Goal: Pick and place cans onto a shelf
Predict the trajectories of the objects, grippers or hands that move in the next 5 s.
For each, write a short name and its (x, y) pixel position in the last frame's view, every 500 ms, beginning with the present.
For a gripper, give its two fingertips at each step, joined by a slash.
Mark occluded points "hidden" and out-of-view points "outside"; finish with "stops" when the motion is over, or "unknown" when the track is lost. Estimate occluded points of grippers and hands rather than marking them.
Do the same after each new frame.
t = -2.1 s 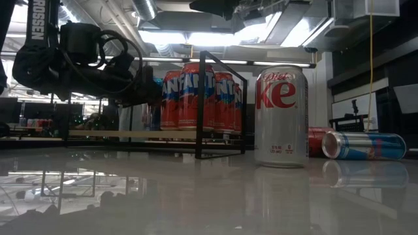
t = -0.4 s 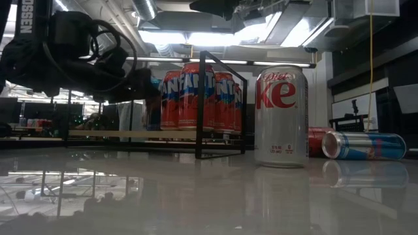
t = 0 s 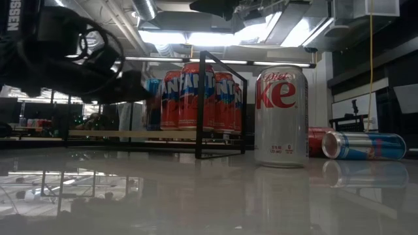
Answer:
robot's left gripper: (134, 97)/(152, 95) (122, 105)/(141, 102) (139, 107)/(156, 102) (137, 105)/(155, 102) (144, 95)/(158, 92) (150, 92)/(161, 88) stops
robot's right gripper: outside/(190, 6) outside/(190, 7) outside/(190, 7) outside/(192, 13) (224, 13)/(224, 25) (309, 45)/(309, 56) (371, 100)/(362, 100) (409, 136)/(394, 128) (407, 140)/(391, 131) (403, 135)/(382, 128) (399, 134)/(379, 128)

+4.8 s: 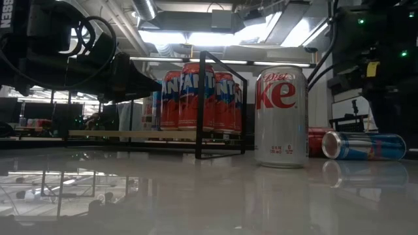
blue and silver Red Bull can: (364, 146) (364, 146) (364, 146) (362, 146) (362, 146) (367, 146) (372, 146) (374, 145) (375, 144) (382, 147) (381, 149)
robot's left gripper: (151, 93)/(162, 87) (151, 93)/(162, 87) (151, 93)/(162, 87) (151, 93)/(162, 87) (151, 93)/(162, 87) (151, 93)/(162, 87) (151, 93)/(162, 87) (151, 93)/(162, 87) (151, 93)/(162, 87) (163, 81)/(175, 71) (169, 74)/(181, 62)
robot's right gripper: (401, 135)/(380, 128) (381, 125)/(363, 118) (383, 130)/(367, 128) (385, 142)/(365, 138) (380, 154)/(361, 149) (379, 156)/(362, 152) (389, 155)/(371, 155) (390, 150)/(376, 157) (391, 143)/(383, 155) outside outside/(414, 167)

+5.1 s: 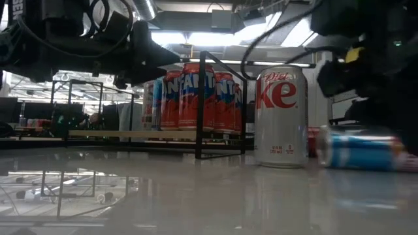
blue and silver Red Bull can: (374, 149) (351, 122) (344, 104) (351, 109) (343, 129) (339, 139) (339, 143) (338, 147) (339, 149) stops
silver Diet Coke can: (281, 116) (256, 116) (240, 116) stops
robot's left gripper: (167, 72)/(180, 60) (159, 35)/(169, 17) (155, 17)/outside (151, 22)/outside (184, 32)/outside (195, 84)/(207, 58) (203, 98)/(217, 77) (203, 98)/(218, 77) (203, 98)/(218, 77) (203, 98)/(218, 77) (204, 111)/(219, 90)
robot's right gripper: outside/(394, 165) (346, 114)/(333, 125) (354, 108)/(339, 123) (377, 86)/(352, 110) (365, 123)/(341, 148) (359, 148)/(344, 168) (355, 150)/(342, 169) (349, 151)/(337, 169) (345, 148)/(331, 171) (348, 121)/(333, 154) outside/(403, 135)

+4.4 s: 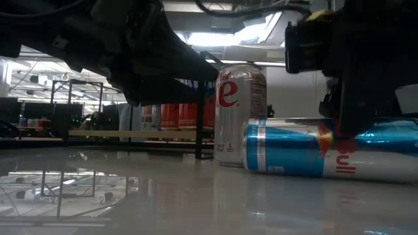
blue and silver Red Bull can: (340, 149) (340, 150) (340, 150) (340, 151) (334, 152) (329, 153) (326, 153) (324, 153) (323, 153) (320, 153) (320, 136)
robot's left gripper: (203, 98)/(218, 77) (207, 106)/(221, 84) (203, 117)/(218, 97) (202, 132)/(217, 110) (199, 138)/(210, 114) (163, 169)/(155, 133) (183, 155)/(182, 121) (178, 152)/(191, 104) (172, 159)/(195, 112) (170, 180)/(199, 121) (177, 187)/(210, 128)
robot's right gripper: (350, 136)/(334, 165) (389, 94)/(362, 131) outside outside outside outside outside outside outside outside outside

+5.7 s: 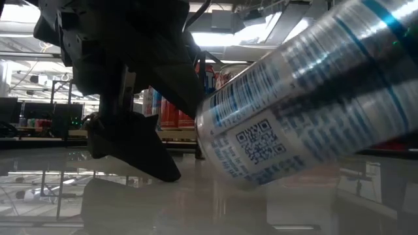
blue and silver Red Bull can: (320, 91) (319, 82) (313, 89) (313, 84) (312, 78) (232, 146) (226, 147) (208, 147) (180, 147) (145, 147) (131, 148)
robot's left gripper: (181, 188)/(215, 136) (178, 191)/(211, 141) (176, 188)/(200, 148) (176, 179)/(195, 151) (173, 179)/(193, 152) (172, 179)/(191, 152) (161, 117)/(161, 72) (209, 48)/(201, 7) (193, 59)/(140, 21) (160, 120)/(79, 124) (151, 146)/(70, 163)
robot's right gripper: outside outside outside outside/(380, 94) outside/(361, 91) (302, 19)/(319, 93) (307, 22)/(319, 94) (311, 29)/(322, 97) (310, 28)/(322, 97) stops

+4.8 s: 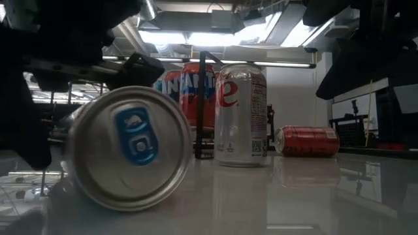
blue and silver Red Bull can: (124, 148) (141, 148) (157, 117) (179, 61) (185, 13) (180, 0) hidden hidden hidden hidden (189, 0)
robot's left gripper: (146, 147)/(54, 164) (150, 146)/(81, 160) (152, 157)/(108, 166) (190, 101)/(174, 86) (214, 16)/outside outside outside outside outside outside (206, 28)/outside
robot's right gripper: (310, 25)/(322, 95) (310, 26)/(321, 96) outside/(279, 55) outside outside outside outside outside outside outside outside

